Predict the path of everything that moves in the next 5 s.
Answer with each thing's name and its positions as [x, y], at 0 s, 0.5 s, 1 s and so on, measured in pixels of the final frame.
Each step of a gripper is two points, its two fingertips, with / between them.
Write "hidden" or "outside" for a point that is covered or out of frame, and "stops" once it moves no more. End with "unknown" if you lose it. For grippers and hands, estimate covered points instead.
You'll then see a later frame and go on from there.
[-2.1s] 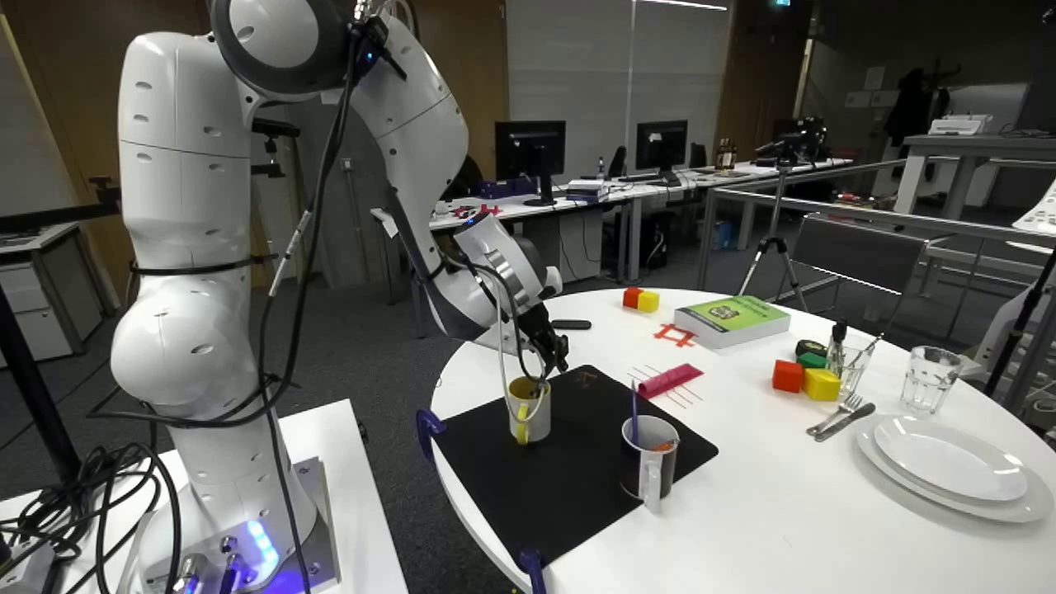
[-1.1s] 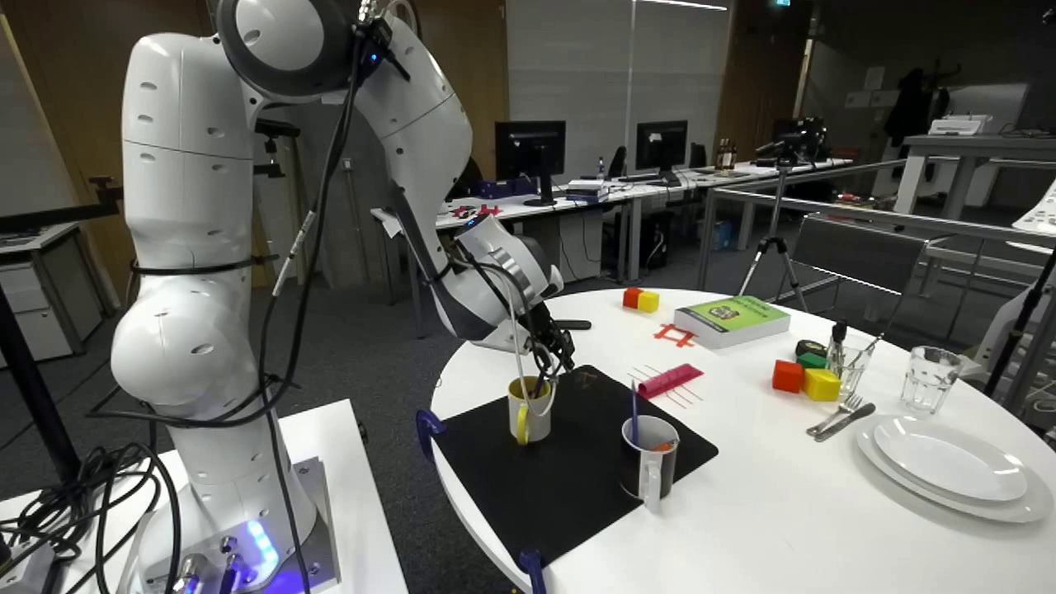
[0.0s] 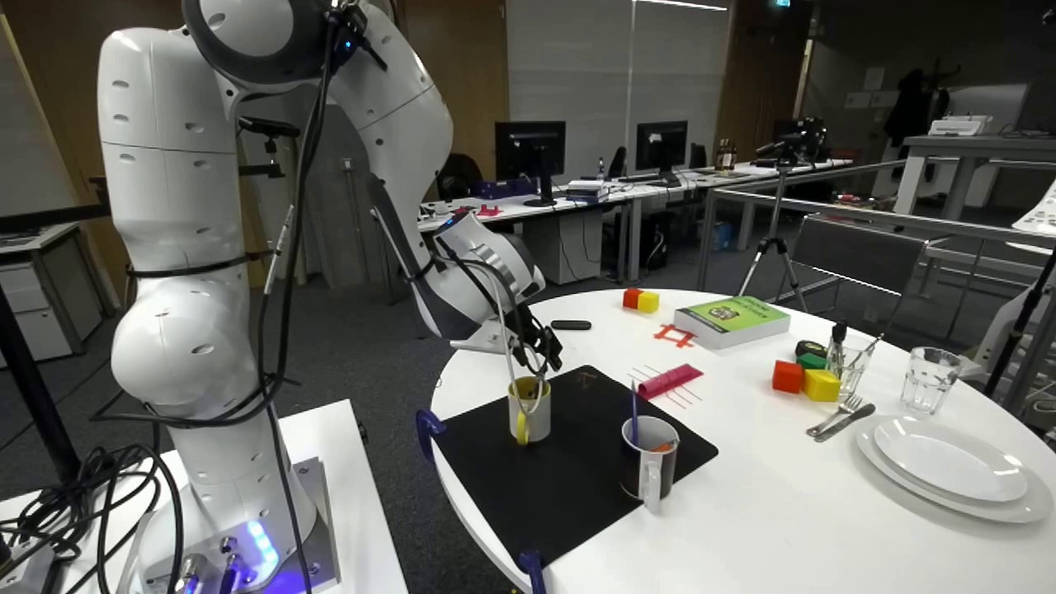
dark blue pen: [535, 399] [535, 399] [535, 399] [535, 399] [538, 399] [543, 402] [543, 399] [557, 367] [576, 320] [611, 295] [641, 299]
gripper: [557, 366]/[525, 362] [545, 369]/[528, 366] [552, 369]/[526, 365] [558, 374]/[528, 368] [553, 379]/[542, 376] [551, 377]/[547, 376] [555, 367]/[550, 366] [566, 334]/[561, 333] [585, 285]/[581, 284] [618, 255]/[613, 253] [662, 266]/[658, 263]

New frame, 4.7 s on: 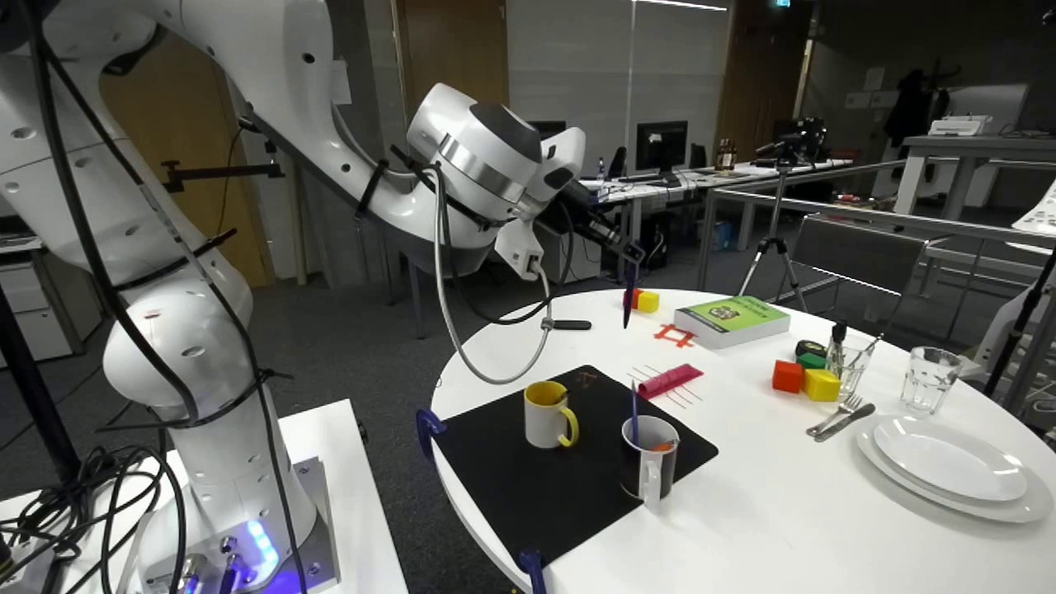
dark blue pen: [630, 294] [650, 305] [652, 309] [652, 313] [652, 315] [652, 327] [648, 355] [658, 377] [652, 419] [653, 431] [655, 442]
gripper: [639, 257]/[635, 255] [664, 267]/[659, 265] [662, 269]/[658, 266] [664, 272]/[660, 270] [663, 278]/[659, 276] [663, 290]/[658, 287] [662, 323]/[658, 320] [672, 347]/[668, 344] [667, 390]/[663, 387] [665, 419]/[661, 416] [678, 419]/[657, 405]

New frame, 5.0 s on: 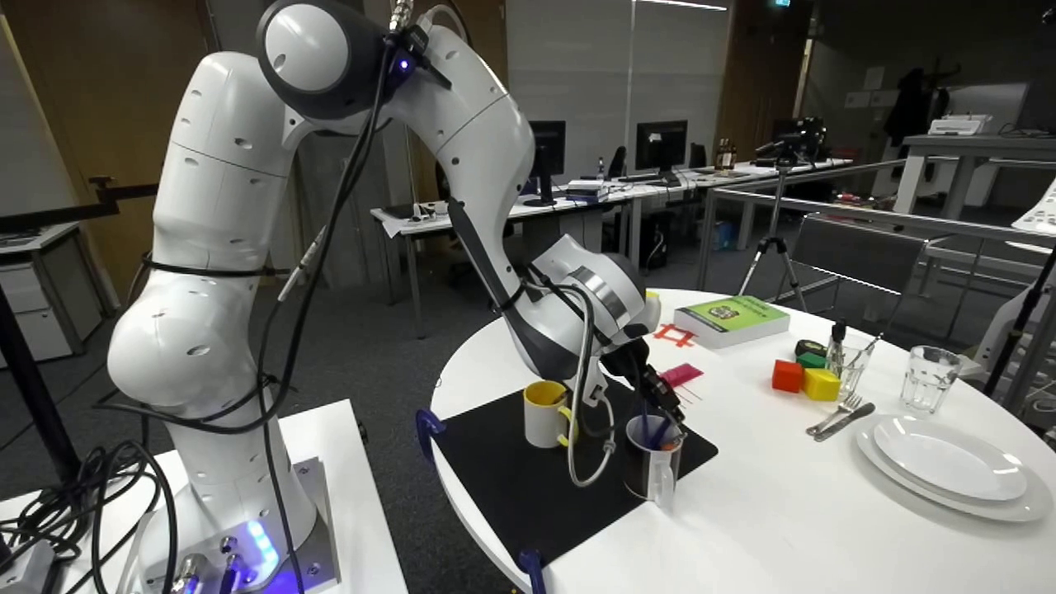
gripper: [678, 419]/[657, 405] [689, 389]/[657, 370] [662, 419]/[631, 397] [640, 425]/[609, 403] [613, 438]/[589, 414] [627, 385]/[609, 365] [612, 340]/[600, 322] [605, 337]/[601, 316] [606, 337]/[603, 315] [601, 339]/[602, 317] [586, 333]/[600, 309]

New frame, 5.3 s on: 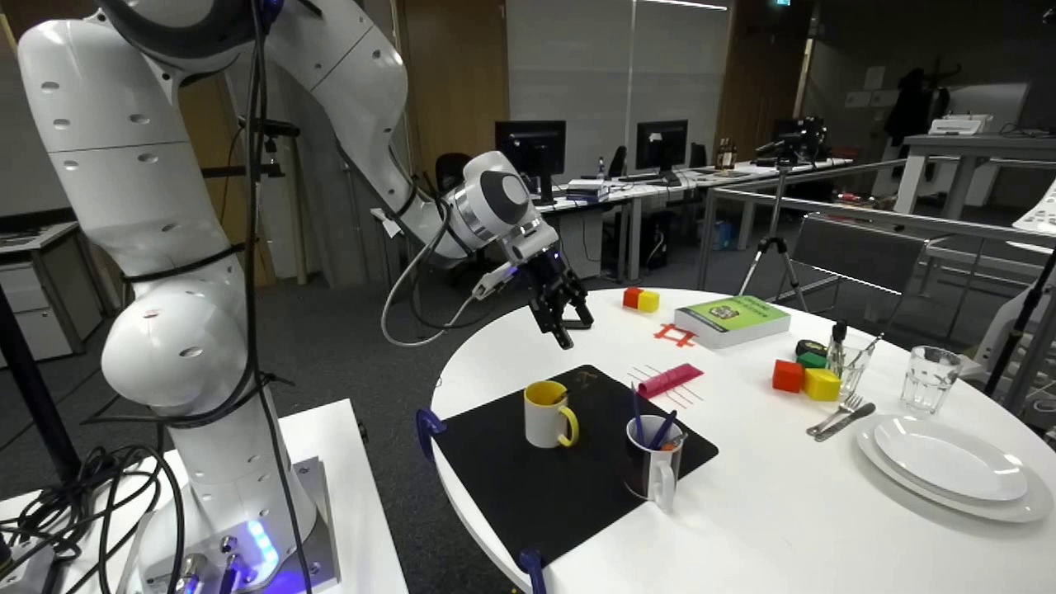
grey and black pen: [551, 408] [551, 408] [551, 408] [551, 408] [551, 408] [551, 408] [552, 408] [553, 408] [554, 405] [562, 386] [570, 357]
gripper: [573, 345]/[591, 322] [560, 365]/[579, 344] [557, 378]/[576, 358] [561, 387]/[575, 367] [563, 391]/[579, 369] [559, 399]/[578, 375] [565, 400]/[580, 382] [575, 396]/[578, 393] [577, 394]/[579, 392] [585, 374]/[587, 372] [595, 347]/[597, 345]

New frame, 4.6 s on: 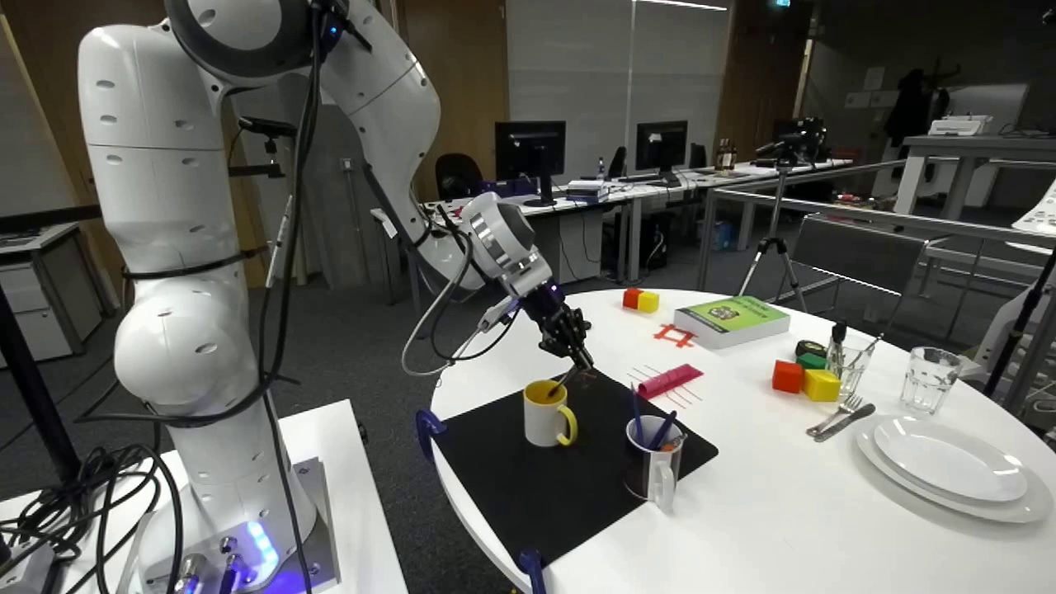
grey and black pen: [564, 380] [572, 352] [592, 353] [613, 357] [634, 365] [640, 373] [642, 376] [653, 386] [666, 398] [678, 410] [671, 429]
gripper: [588, 368]/[589, 365] [597, 343]/[598, 340] [613, 326]/[615, 323] [635, 333]/[638, 330] [664, 343]/[667, 340] [672, 349]/[674, 347] [671, 351]/[674, 349] [688, 359]/[690, 357] [707, 368]/[708, 366] [707, 385]/[708, 384] [702, 397]/[705, 391]

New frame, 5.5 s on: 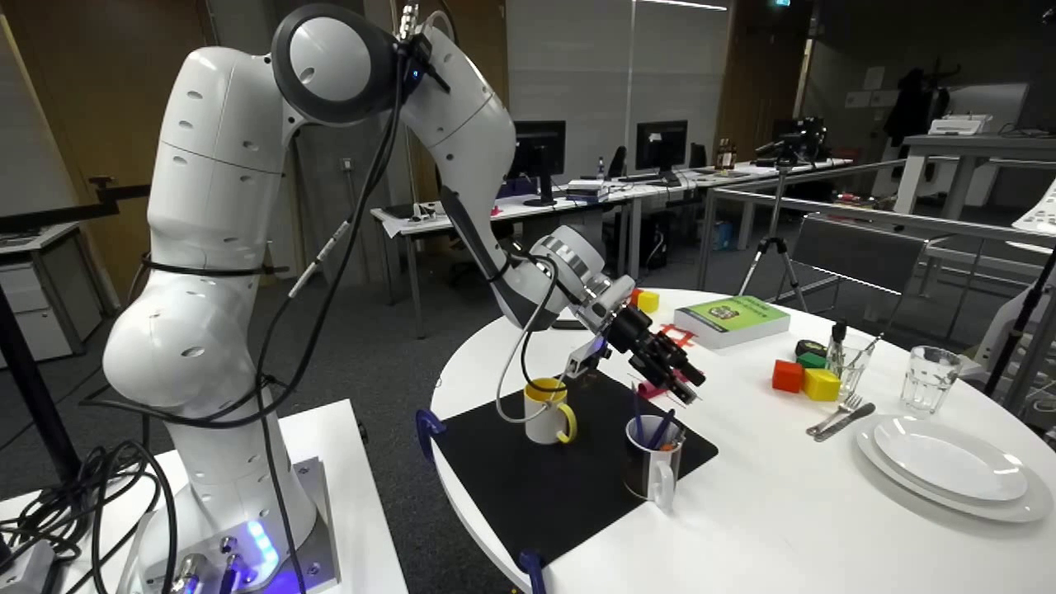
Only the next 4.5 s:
gripper: [694, 399]/[702, 383] [682, 382]/[685, 367] [672, 375]/[659, 361] [666, 386]/[642, 376] [665, 391]/[634, 384] [658, 394]/[618, 389] [659, 394]/[616, 390] [656, 398]/[611, 395] stops

